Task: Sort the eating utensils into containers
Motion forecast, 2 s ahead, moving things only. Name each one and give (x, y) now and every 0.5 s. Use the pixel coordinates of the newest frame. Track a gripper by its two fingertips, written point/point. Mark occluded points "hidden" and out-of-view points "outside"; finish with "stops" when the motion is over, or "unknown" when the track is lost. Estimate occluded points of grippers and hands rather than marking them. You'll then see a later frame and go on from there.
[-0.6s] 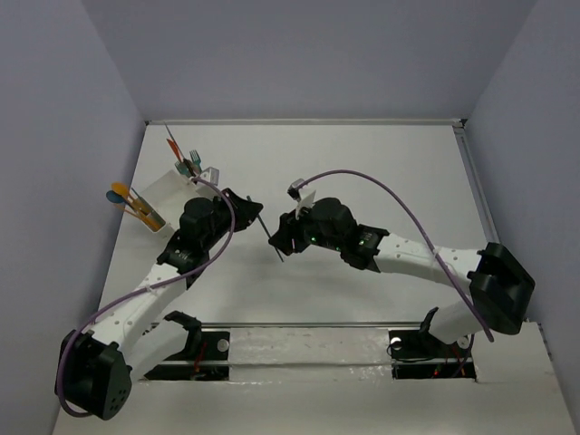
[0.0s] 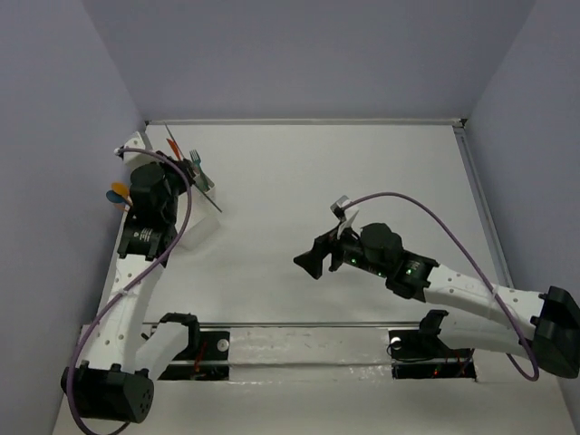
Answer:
robot's left gripper: (181, 164)/(182, 163) (114, 182)/(116, 181) (116, 188)/(118, 187) (112, 186)/(136, 166) (133, 163)/(169, 152)
robot's right gripper: (294, 258)/(313, 241) (310, 268)/(327, 250) (308, 271)/(326, 253) (309, 269)/(327, 252) (331, 231)/(358, 217)

